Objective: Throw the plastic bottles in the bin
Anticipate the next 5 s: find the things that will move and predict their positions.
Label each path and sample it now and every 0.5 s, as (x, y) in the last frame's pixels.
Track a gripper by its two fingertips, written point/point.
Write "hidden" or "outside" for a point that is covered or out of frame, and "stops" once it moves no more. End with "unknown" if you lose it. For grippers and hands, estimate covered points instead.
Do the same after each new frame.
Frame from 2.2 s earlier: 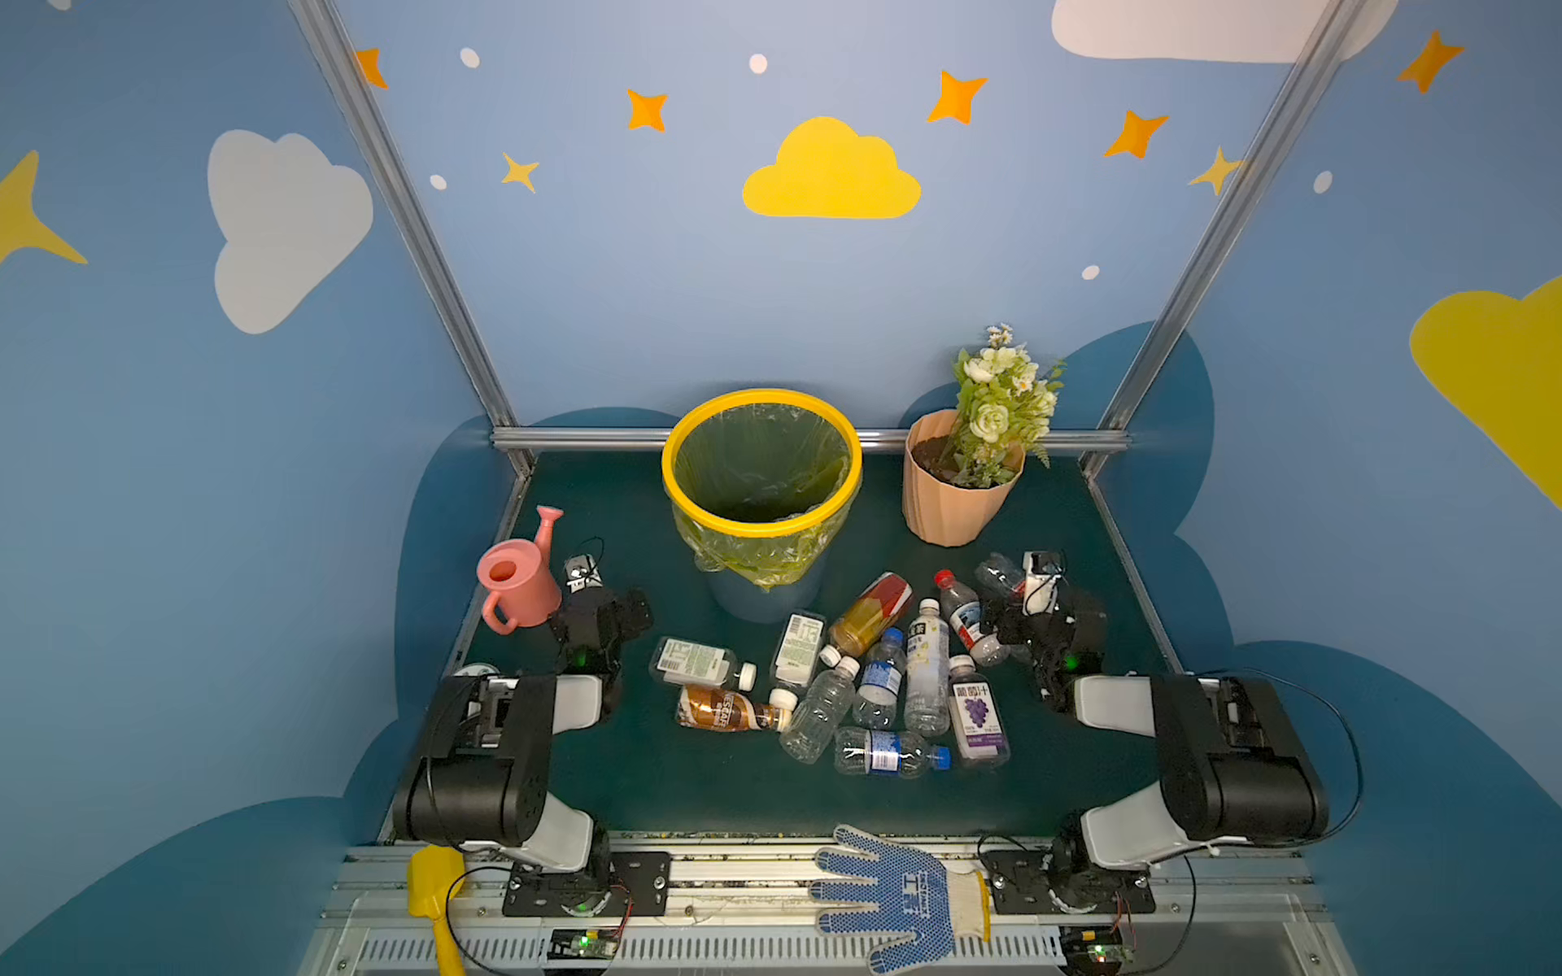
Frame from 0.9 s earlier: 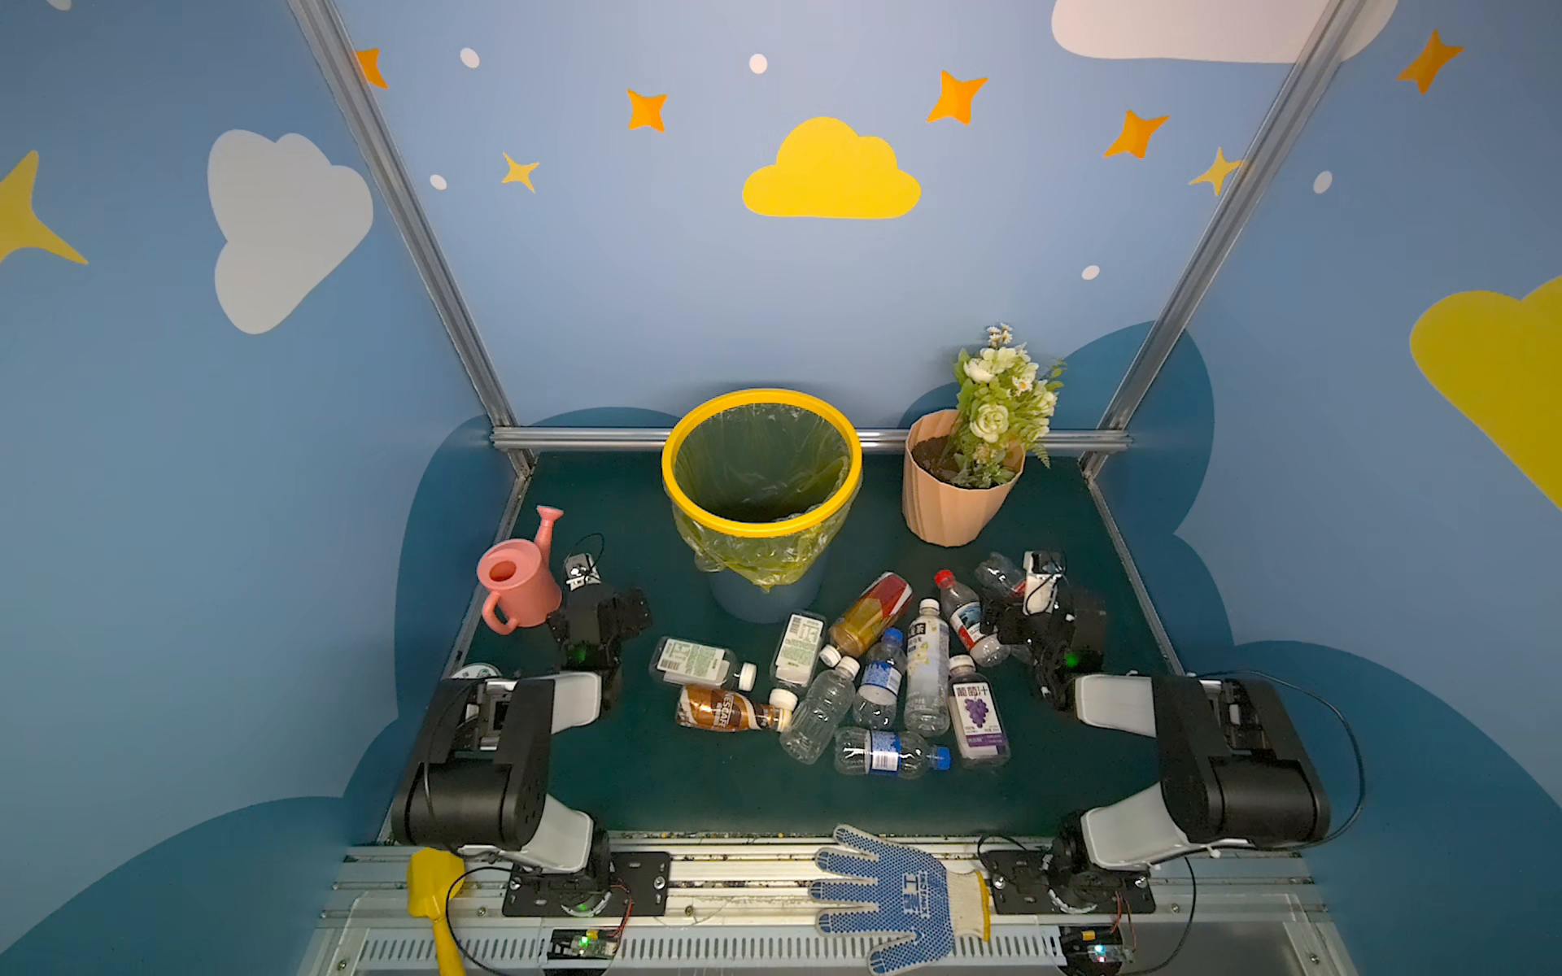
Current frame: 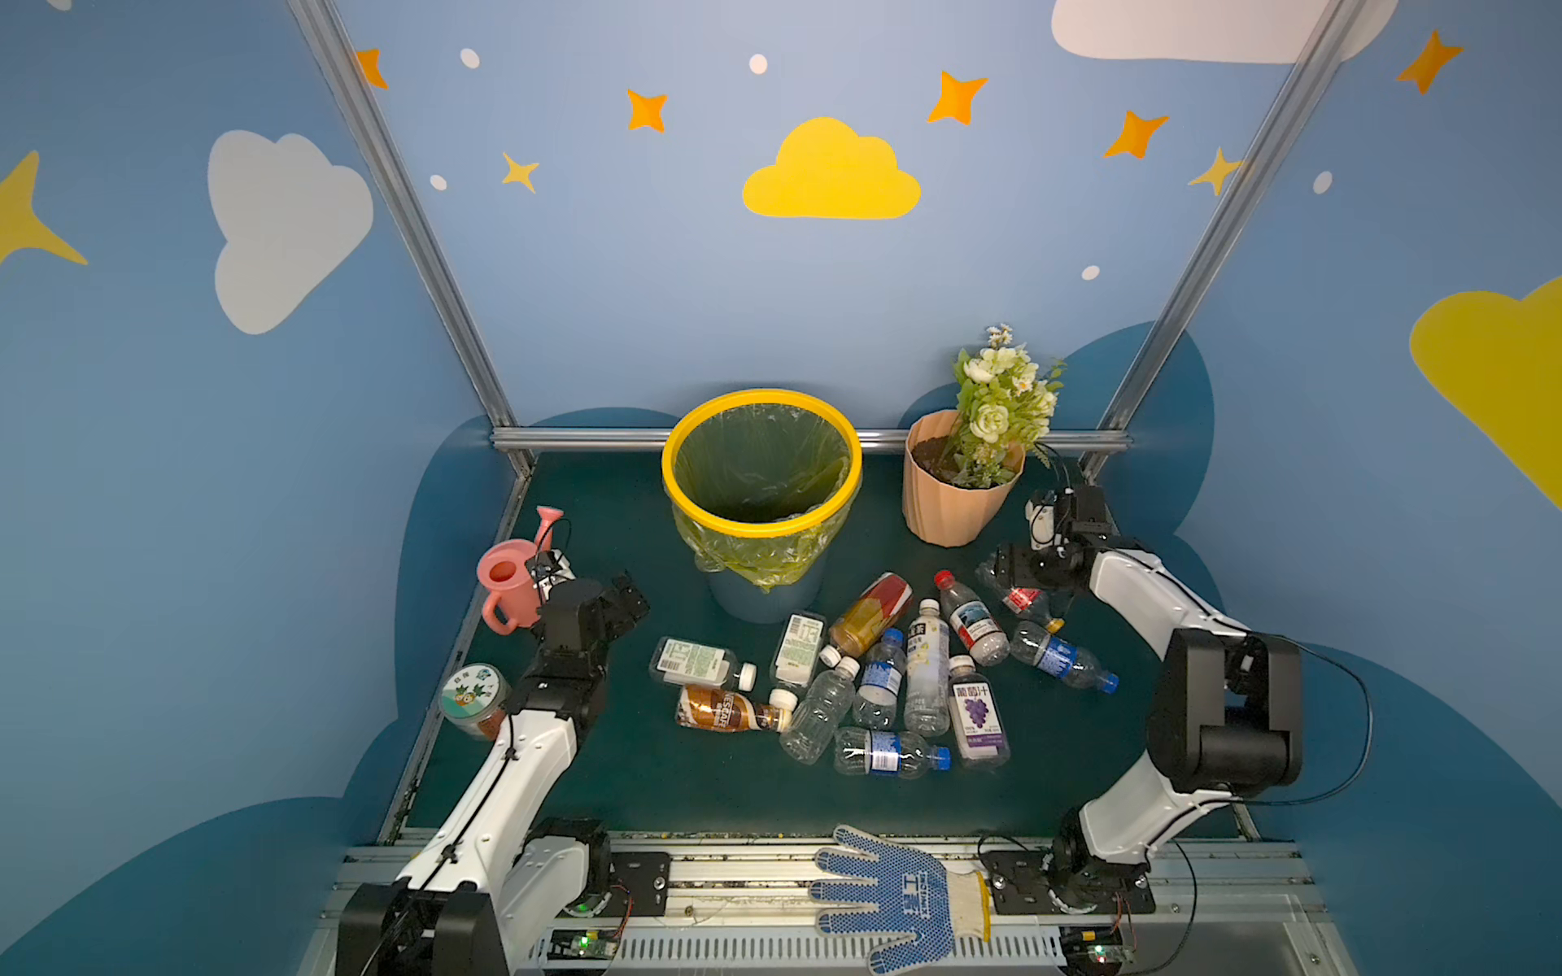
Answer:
clear bottle with red label and yellow cap: (1015, 588) (1015, 587) (1013, 583) (1014, 587) (1017, 566) (1027, 505) (960, 441) (796, 449) hidden hidden hidden
left gripper: (610, 586)/(632, 576) (613, 588)/(634, 581) (615, 590)/(635, 583) (615, 590)/(637, 583) (614, 592)/(636, 585) (615, 595)/(637, 591) (618, 602)/(639, 599) (611, 608)/(630, 607) (622, 624)/(644, 631) (660, 650)/(681, 670) (709, 676)/(709, 715)
right gripper: (1001, 578)/(1020, 551) (1000, 598)/(1030, 567) (998, 598)/(1032, 571) (997, 593)/(1032, 578) (1002, 573)/(1035, 561) (1008, 516)/(1042, 509) (937, 445)/(973, 455) (827, 428)/(866, 422) (907, 495)/(942, 455) (943, 587)/(960, 554) (966, 606)/(978, 572)

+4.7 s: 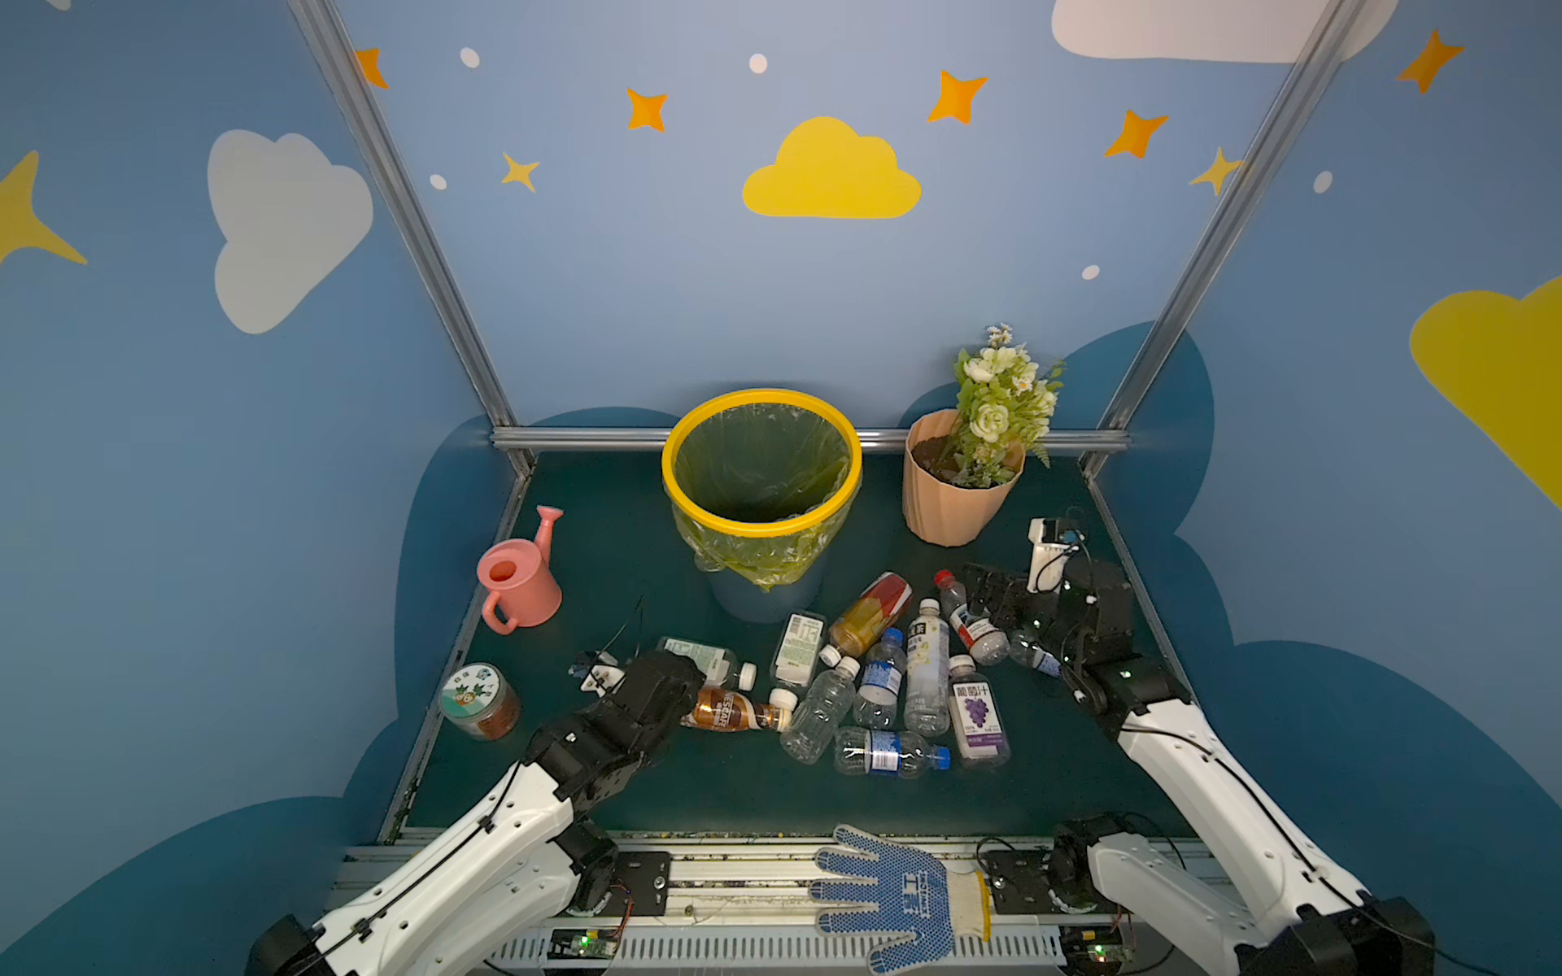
brown coffee bottle: (730, 710) (730, 710) (730, 712) (722, 723) (694, 696) (645, 560) (731, 503) hidden (749, 512) stops
left gripper: (681, 664)/(698, 691) (722, 682)/(713, 727) (727, 684)/(714, 734) (727, 699)/(712, 743) (701, 675)/(687, 714) (660, 538)/(642, 579) (752, 467)/(743, 511) (766, 460)/(772, 512) (696, 516)/(710, 575) (641, 579)/(661, 637) (636, 587)/(657, 645)
right gripper: (957, 603)/(971, 569) (970, 608)/(982, 574) (976, 611)/(987, 575) (980, 612)/(990, 577) (981, 612)/(991, 578) (981, 612)/(991, 578) (981, 614)/(991, 580) (958, 597)/(975, 561) (901, 582)/(927, 574) (863, 586)/(898, 611) (852, 588)/(894, 620)

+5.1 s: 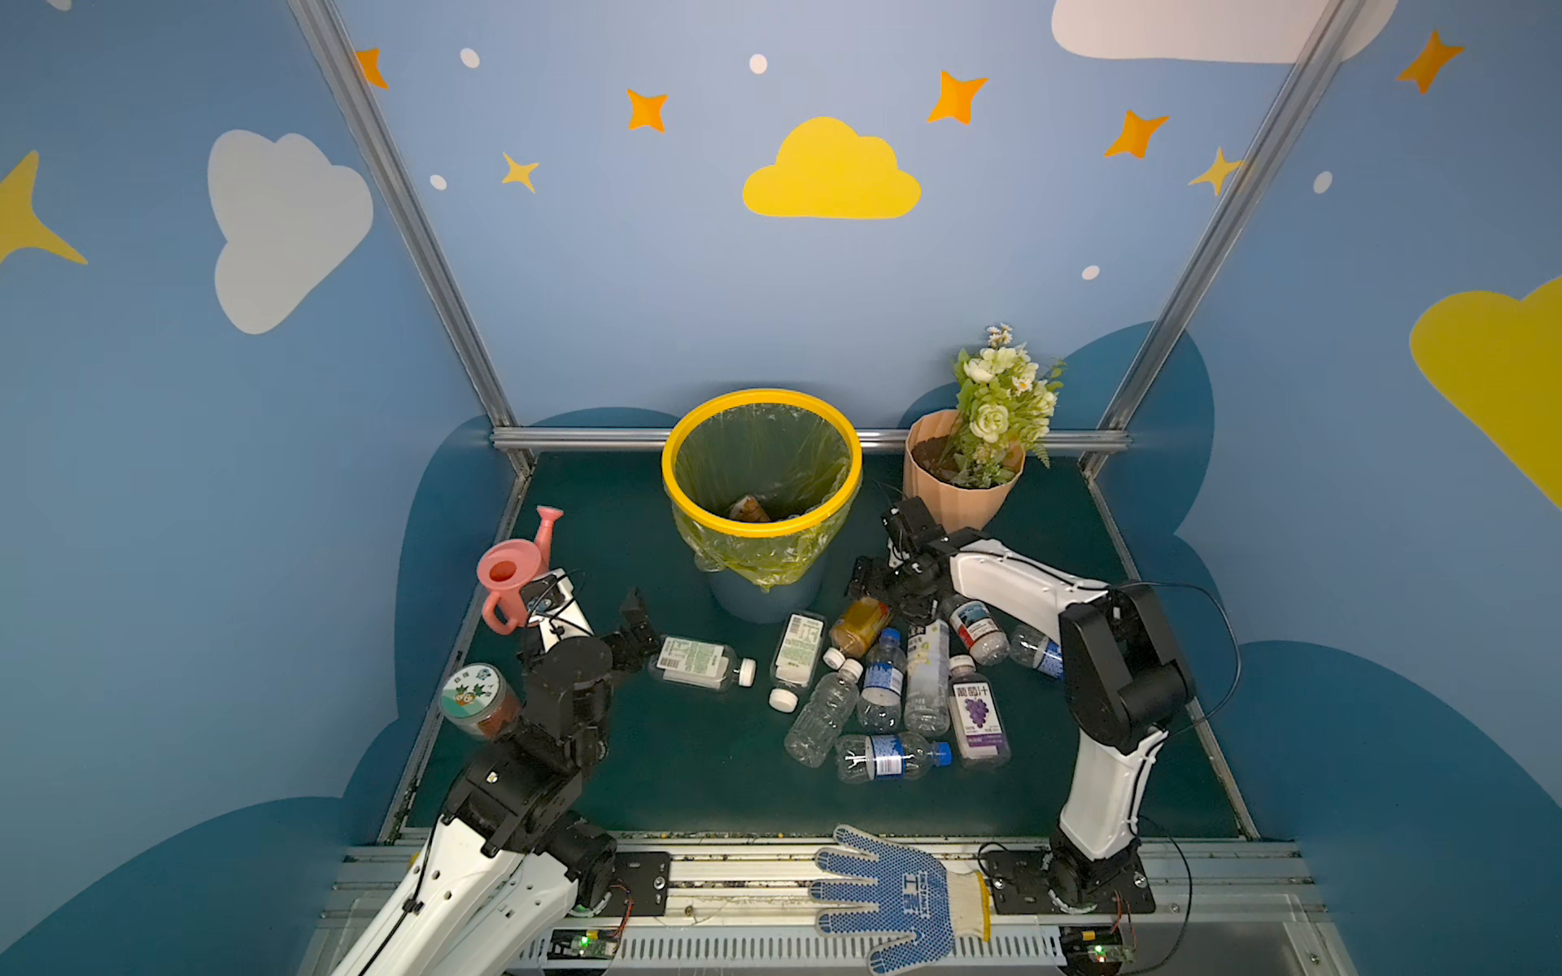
red and gold bottle: (866, 617) (862, 617) (869, 600) (896, 534) (975, 427) (796, 481) (729, 506) stops
left gripper: (634, 588)/(657, 647) (625, 590)/(652, 647) (622, 593)/(647, 651) (617, 608)/(644, 661) (613, 622)/(640, 669) (616, 627)/(643, 671) (619, 629)/(646, 673) (641, 637)/(660, 679) (670, 631)/(662, 692) (689, 630)/(665, 706) (691, 632)/(669, 708)
right gripper: (849, 588)/(893, 622) (847, 593)/(888, 617) (854, 583)/(893, 600) (883, 512)/(920, 527) (959, 409)/(999, 442) (835, 411)/(863, 446) (923, 433)/(946, 479) (960, 544)/(972, 530) (971, 592)/(981, 560) (983, 609)/(993, 575) (991, 617)/(1003, 583)

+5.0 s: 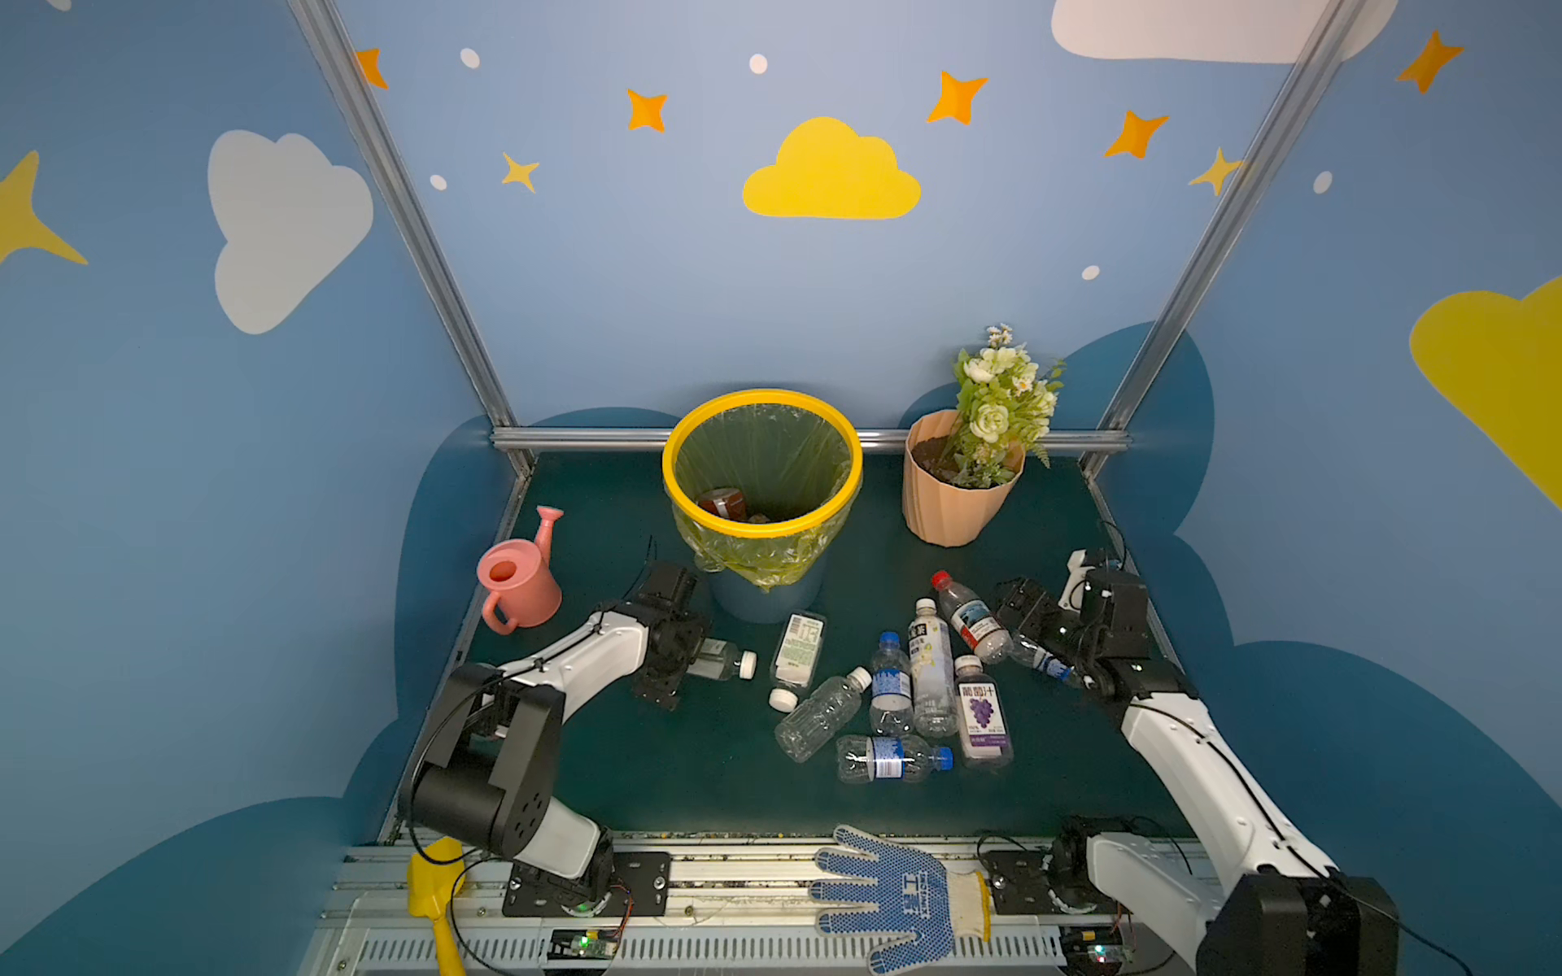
square bottle with pale green label: (703, 659) (698, 681) (698, 681) (672, 648) (575, 534) hidden hidden hidden hidden hidden hidden
left gripper: (691, 632)/(669, 708) (686, 644)/(657, 698) (686, 647)/(659, 695) (659, 620)/(641, 667) (566, 502)/(543, 556) (659, 445)/(649, 503) (771, 428)/(775, 488) (757, 483)/(759, 547) (686, 512)/(696, 583) (686, 520)/(693, 593) (683, 525)/(691, 596)
right gripper: (991, 617)/(1003, 583) (998, 622)/(1008, 588) (1001, 622)/(1013, 588) (1001, 622)/(1013, 588) (999, 622)/(1011, 588) (1004, 626)/(1017, 592) (1008, 631)/(1021, 598) (993, 639)/(1010, 610) (971, 698)/(1006, 683) (962, 715)/(1008, 710) (959, 717)/(1003, 717)

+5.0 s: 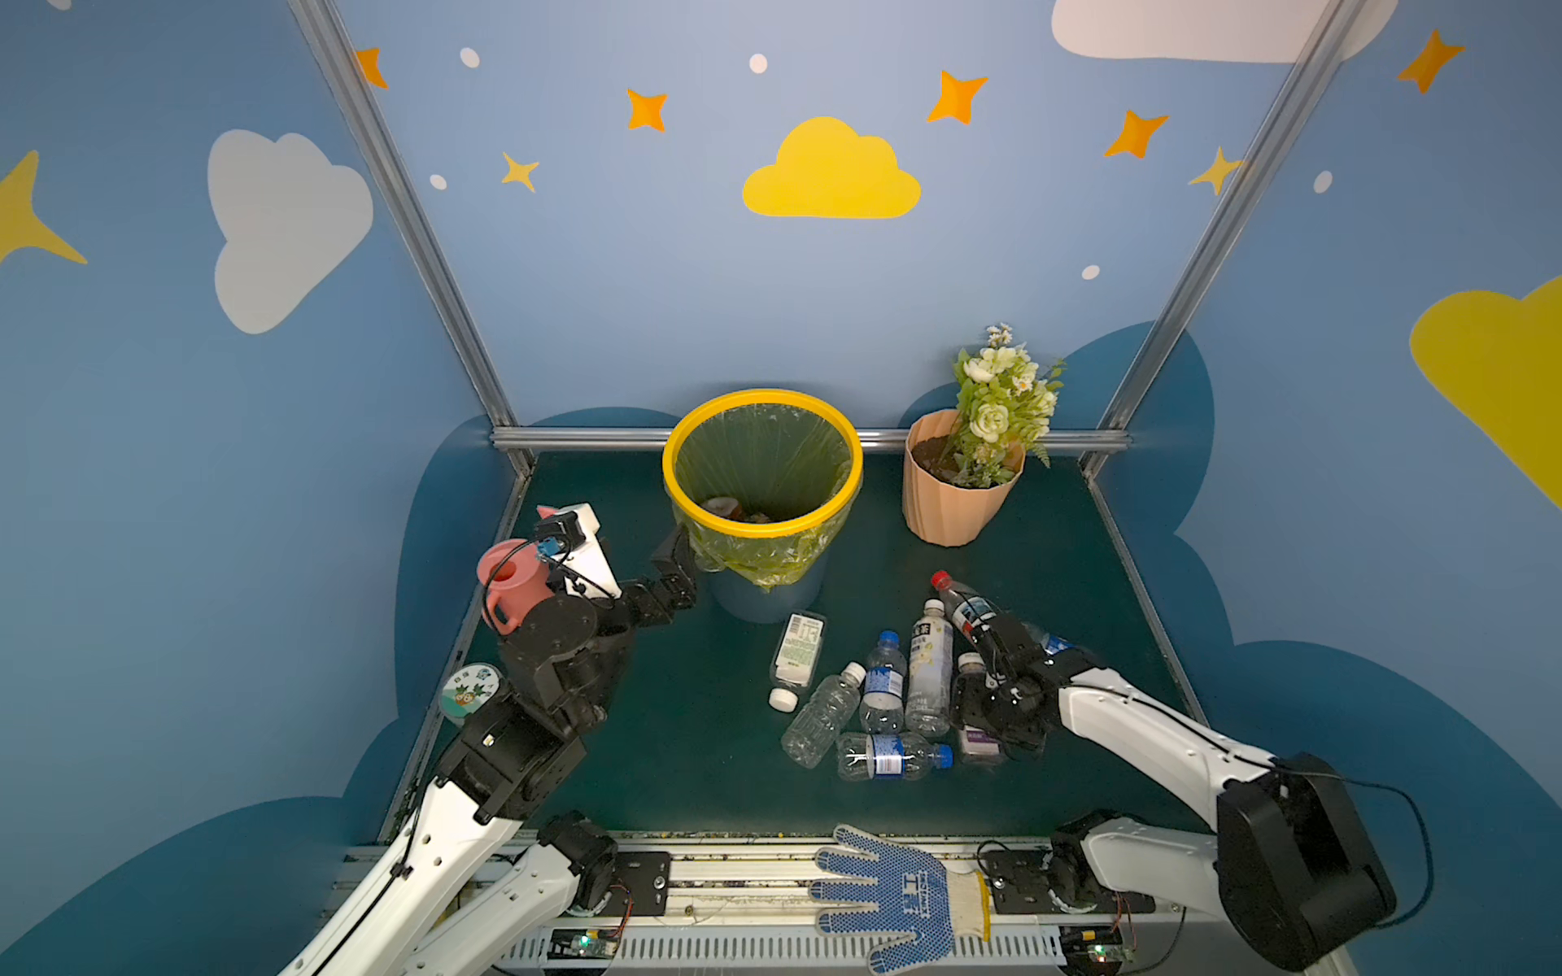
bottle with purple grape label: (979, 710) (974, 703) (992, 650) (1027, 526) (955, 438) (778, 478) (781, 512) stops
water bottle with red cap and label: (971, 615) (976, 613) (985, 612) (1000, 617) (997, 610) (1000, 599) stops
left gripper: (683, 525)/(691, 595) (677, 529)/(688, 598) (667, 543)/(681, 605) (671, 587)/(681, 639) (674, 625)/(682, 673) (685, 630)/(691, 676) (722, 630)/(728, 675) (778, 625)/(788, 674) (800, 628)/(834, 672) (787, 640)/(840, 673) (782, 648)/(831, 680)
right gripper: (959, 717)/(1003, 717) (957, 713)/(996, 715) (968, 669)/(1012, 672) (994, 548)/(1040, 562) (924, 442)/(966, 469) (818, 434)/(853, 478) (928, 466)/(961, 501) (959, 563)/(980, 555) (982, 623)/(997, 589) (990, 631)/(1005, 597) (993, 634)/(1008, 598)

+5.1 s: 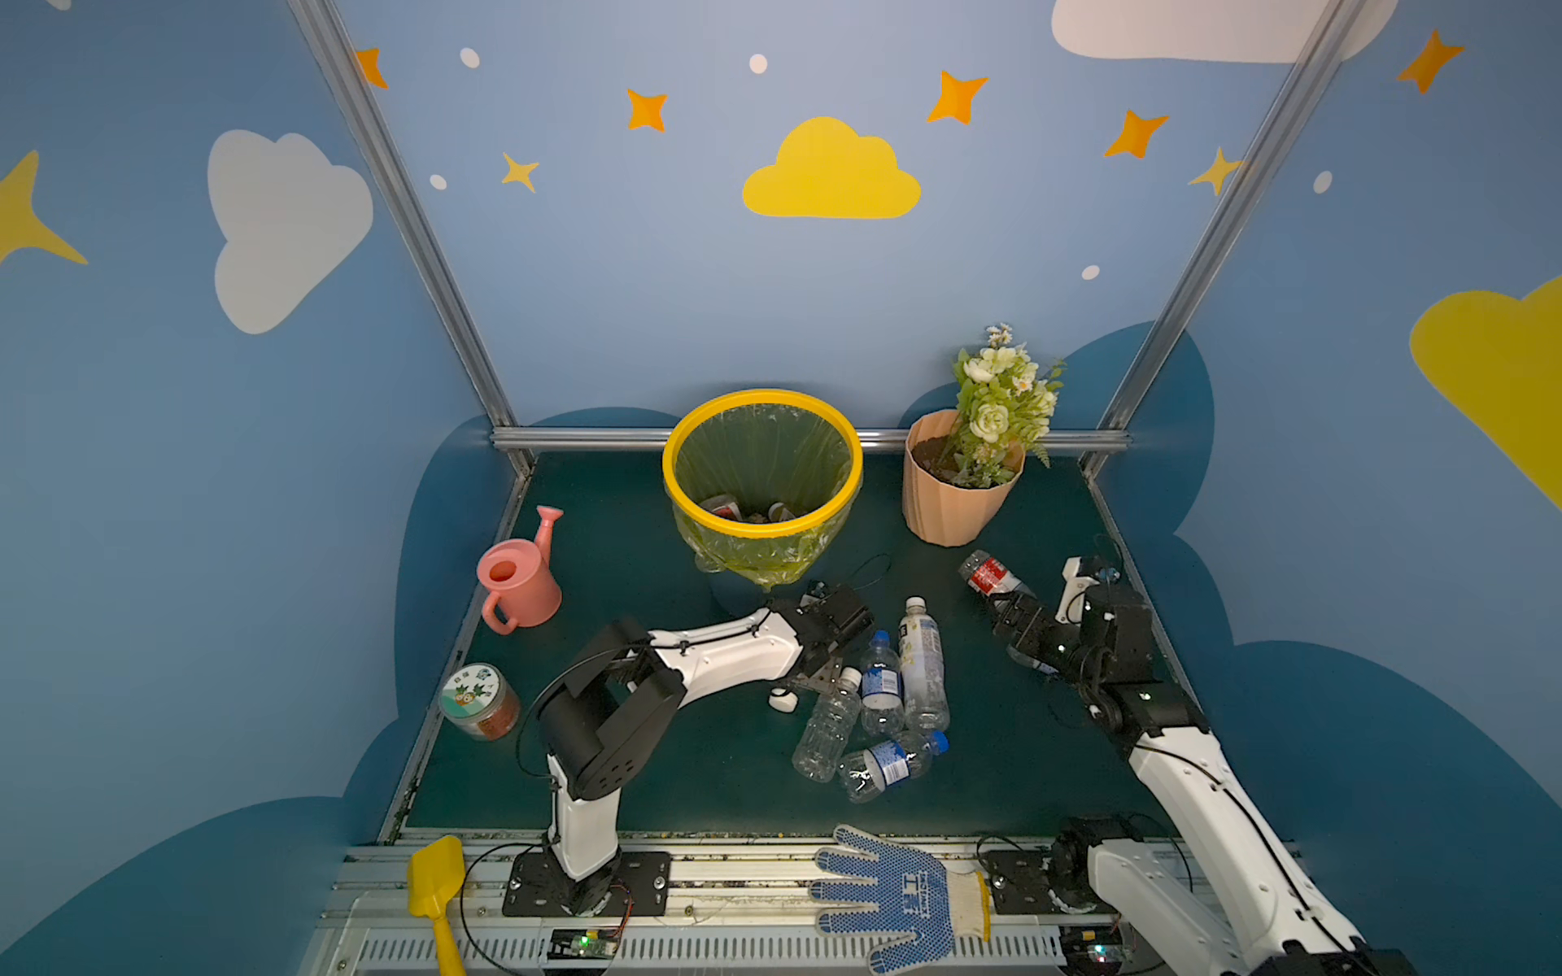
square bottle with pale green label: (796, 656) (796, 656) (797, 655) (820, 634) (811, 513) (726, 392) (768, 512) stops
left gripper: (781, 649)/(830, 681) (779, 654)/(823, 681) (775, 663)/(814, 687) (795, 645)/(837, 662) (778, 546)/(827, 560) (708, 410)/(758, 413) (779, 460)/(773, 523) (797, 541)/(786, 605) (774, 585)/(763, 652) (745, 594)/(741, 659) (725, 595)/(729, 654)
right gripper: (993, 634)/(1008, 598) (998, 634)/(1010, 598) (998, 634)/(1010, 598) (1001, 635)/(1010, 598) (1001, 637)/(1010, 600) (1001, 637)/(1011, 600) (1004, 640)/(1011, 603) (989, 641)/(1002, 606) (943, 643)/(969, 619) (917, 655)/(951, 633) (909, 671)/(945, 645)

